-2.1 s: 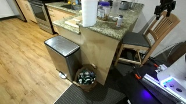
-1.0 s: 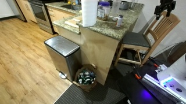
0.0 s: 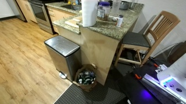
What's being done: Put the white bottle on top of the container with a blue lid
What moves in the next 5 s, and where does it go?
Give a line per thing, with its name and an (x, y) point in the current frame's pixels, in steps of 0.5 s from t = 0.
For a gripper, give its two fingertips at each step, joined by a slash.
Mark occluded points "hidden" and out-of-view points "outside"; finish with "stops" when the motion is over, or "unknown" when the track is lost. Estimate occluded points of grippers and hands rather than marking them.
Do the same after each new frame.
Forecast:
gripper: outside outside (145, 1)/(136, 0) (143, 1)/outside (134, 7)/(125, 5) (133, 8)/(124, 6) (128, 14)/(121, 13) (127, 18)/(119, 18) (124, 19)/(117, 18) (124, 17)/(117, 17) (123, 18)/(117, 18)

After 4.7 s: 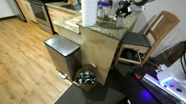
white bottle: (119, 21) (120, 21) (118, 14) (116, 7) (116, 5) hidden hidden hidden hidden hidden hidden
gripper: (124, 17)/(117, 18) (122, 19)/(117, 19) (121, 17)/(117, 17) (118, 1)/(114, 1) outside outside outside outside outside outside outside

